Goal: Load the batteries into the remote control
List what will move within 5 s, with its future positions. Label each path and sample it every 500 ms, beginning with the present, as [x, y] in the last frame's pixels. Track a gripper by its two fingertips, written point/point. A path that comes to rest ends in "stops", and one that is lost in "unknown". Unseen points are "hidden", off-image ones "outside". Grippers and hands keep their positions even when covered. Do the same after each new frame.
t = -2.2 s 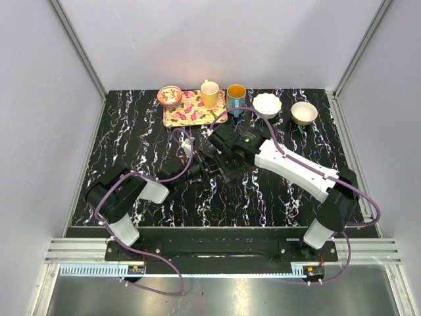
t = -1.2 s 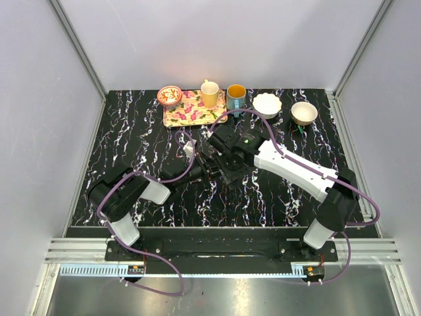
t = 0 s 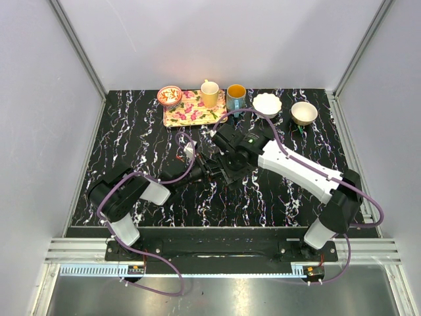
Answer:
right gripper: [228, 184]/[232, 181] [229, 184]/[233, 181] [230, 184]/[234, 182] [230, 185]/[234, 183] [229, 186]/[234, 183] [229, 186]/[234, 183] [229, 186]/[234, 184] [229, 186]/[233, 183] [227, 183]/[232, 181] [223, 170]/[231, 175] [227, 165]/[235, 173]

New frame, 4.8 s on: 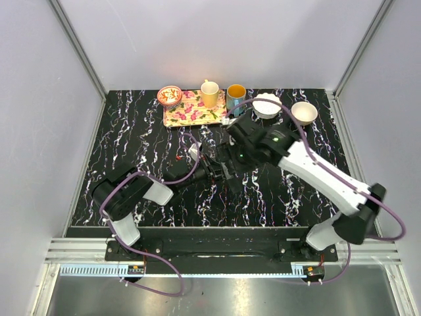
black remote control: [228, 173] [226, 170] [226, 173] [227, 172] [227, 172] [226, 171] [228, 174] [229, 172] [230, 169] [252, 150] [274, 162]
left gripper: [232, 170]/[229, 175] [231, 165]/[230, 171] [232, 168]/[230, 173] [233, 169]/[231, 173] [232, 168]/[230, 172] [231, 167]/[229, 171] [235, 170]/[233, 174] [236, 168]/[234, 173] [236, 169]/[234, 173] [219, 158]/[219, 168] [208, 166]/[205, 170]
right gripper: [221, 159]/[230, 171] [237, 173]/[241, 177] [226, 174]/[230, 178] [224, 180]/[228, 184] [223, 181]/[228, 184] [223, 182]/[227, 185] [225, 186]/[228, 189] [227, 184]/[229, 187] [228, 179]/[231, 182] [244, 160]/[248, 164] [268, 145]/[275, 152]

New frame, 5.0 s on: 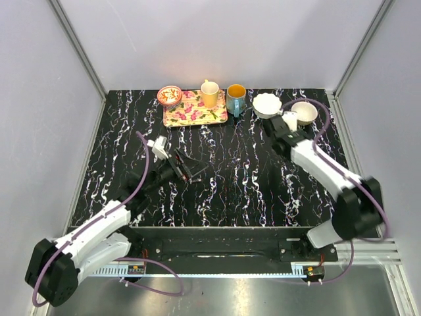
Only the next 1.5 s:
left gripper: [208, 165]/[205, 169] [205, 178]/[202, 181] [200, 179]/[199, 183] [191, 169]/[195, 174]
right gripper: [268, 143]/[275, 151] [261, 161]/[274, 161] [261, 161]/[273, 164] [265, 159]/[270, 171]

